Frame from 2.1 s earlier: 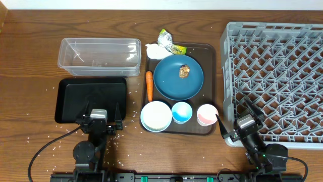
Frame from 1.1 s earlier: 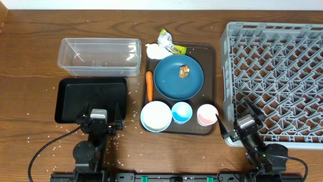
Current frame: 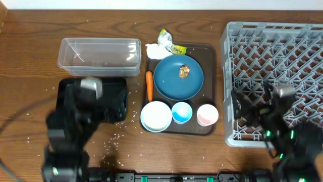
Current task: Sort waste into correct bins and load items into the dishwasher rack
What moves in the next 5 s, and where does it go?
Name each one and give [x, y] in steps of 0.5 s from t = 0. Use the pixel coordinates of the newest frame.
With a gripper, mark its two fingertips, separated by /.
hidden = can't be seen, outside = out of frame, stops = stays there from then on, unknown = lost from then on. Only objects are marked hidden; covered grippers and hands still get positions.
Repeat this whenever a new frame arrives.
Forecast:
light blue cup: [182, 113] [182, 113] [182, 113] [182, 113] [182, 113] [181, 113] [182, 101] [185, 76] [192, 82] [196, 78] [234, 69]
robot's left gripper: [100, 82]/[127, 88] [127, 70]/[147, 71] [159, 102]/[179, 110] [171, 104]/[177, 107] [171, 105]/[177, 108] [174, 109]/[175, 109] [170, 98]/[171, 98] [180, 70]/[180, 70] [186, 77]/[187, 77] [186, 71]/[188, 75] [162, 56]/[171, 61]
robot's right gripper: [232, 90]/[260, 83] [227, 66]/[253, 66] [241, 68]/[266, 75] [240, 72]/[265, 80] [240, 72]/[265, 80] [240, 73]/[265, 81] [239, 74]/[264, 81] [211, 92]/[215, 75] [202, 100]/[198, 75] [197, 93]/[195, 76] [239, 71]/[250, 69]

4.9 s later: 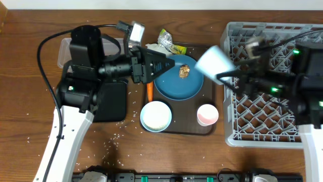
light blue cup: [215, 65] [310, 88] [316, 104] [316, 113] [314, 115] [314, 116] [314, 116] [314, 116] [314, 116] hidden hidden
pink cup: [207, 115] [207, 115] [207, 115] [207, 115] [207, 115] [207, 115] [207, 115] [197, 104] [180, 75] [181, 81] [191, 75]
robot's left gripper: [165, 56]/[173, 62] [162, 58]/[170, 62] [161, 64]/[170, 68] [161, 65]/[170, 69] [159, 75]/[172, 78] [177, 92]/[193, 101] [195, 107]/[202, 111] [190, 104]/[190, 105] [170, 68]/[171, 68] [177, 78]/[177, 78] [177, 75]/[177, 78]
robot's right gripper: [220, 74]/[228, 67] [308, 87]/[317, 99] outside outside [317, 73]/[316, 89] [287, 68]/[300, 83] [287, 71]/[302, 87] [285, 71]/[301, 86] [226, 75]/[239, 66] [193, 103]/[193, 74] [185, 96]/[186, 79]

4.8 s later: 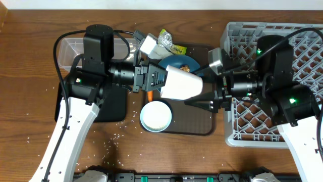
pink cup: [181, 83] [206, 63] [314, 66] hidden hidden hidden hidden hidden hidden hidden hidden
blue plate: [178, 77] [178, 77] [178, 77] [178, 77] [178, 77] [178, 77] [178, 77] [178, 77] [178, 77] [183, 84] [182, 79]
brown food scrap: [184, 71] [184, 71] [184, 71] [184, 71] [184, 71] [184, 71] [184, 71] [184, 71] [184, 71] [192, 83] [195, 82]
robot's left gripper: [177, 78]/[177, 78] [164, 62]/[169, 69] [156, 59]/[162, 64] [156, 63]/[162, 66] [156, 63]/[162, 66] [155, 62]/[163, 65] [142, 84]/[163, 87] [143, 80]/[162, 82] [150, 81]/[164, 82] [163, 86]/[163, 86] [160, 75]/[160, 75]
robot's right gripper: [186, 100]/[185, 80] [208, 76]/[216, 65] [311, 74]/[322, 85] outside outside outside [274, 53]/[286, 63] [230, 66]/[251, 69] [225, 70]/[245, 73] stops

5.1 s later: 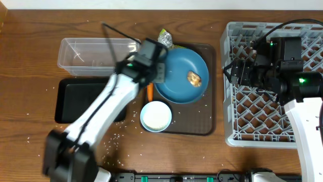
blue plate: [181, 76] [119, 91] [72, 88] [75, 84] [71, 84] [127, 75] [163, 75] [190, 63] [292, 31] hidden hidden
brown food scrap: [194, 78] [134, 96] hidden hidden hidden hidden hidden hidden hidden hidden hidden
robot's left gripper: [155, 72]/[155, 72] [88, 94]/[89, 94] [60, 91]/[61, 91] [64, 82]/[65, 82] [61, 88]/[61, 87] [102, 79]/[103, 79] [134, 73]/[135, 73] [126, 69]/[155, 71] [125, 71]/[155, 73] [124, 75]/[154, 77] [124, 75]/[154, 77]
robot's right gripper: [225, 70]/[245, 73] [225, 69]/[245, 73] [225, 67]/[245, 71] [225, 67]/[245, 71] [222, 68]/[243, 71] [193, 71]/[208, 62] [182, 74]/[186, 71] [212, 62]/[212, 62] outside outside outside

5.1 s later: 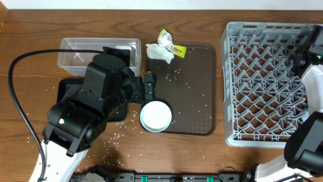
yellow and silver foil wrapper: [170, 44] [170, 44] [170, 44] [170, 44] [170, 44] [171, 44] [172, 45] [171, 53] [176, 54] [179, 50] [181, 52]
robot's left gripper: [124, 75]/[154, 77] [124, 78]/[153, 79] [123, 79]/[153, 81] [124, 77]/[153, 79] [123, 73]/[153, 76] [152, 37]/[177, 46] [167, 42]/[182, 49] [169, 58]/[172, 59] [172, 58]/[180, 61] [173, 49]/[188, 56] [175, 52]/[183, 56]
robot's right gripper: outside outside [290, 61]/[317, 61] [284, 45]/[314, 48] [214, 56]/[230, 56] [222, 60]/[243, 62] [231, 74]/[254, 77] stops

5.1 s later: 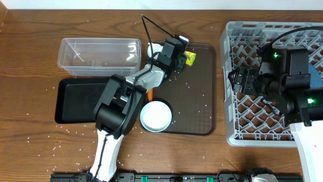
yellow and silver foil wrapper: [182, 53] [182, 56] [184, 62] [184, 70] [184, 70] [179, 69] [158, 65] [137, 60] [114, 53] [121, 59] [120, 59]
crumpled white napkin: [159, 53] [159, 54] [160, 56] [161, 59] stops
robot's left gripper: [176, 53]/[182, 56] [176, 56]/[183, 59] [181, 63]/[181, 63] [181, 61]/[182, 61] [173, 44]/[190, 52] [177, 55]/[188, 59] [182, 64]/[182, 65] [154, 45]/[155, 45] [104, 36]/[105, 36] [119, 36]/[130, 31] [159, 51]/[174, 56]

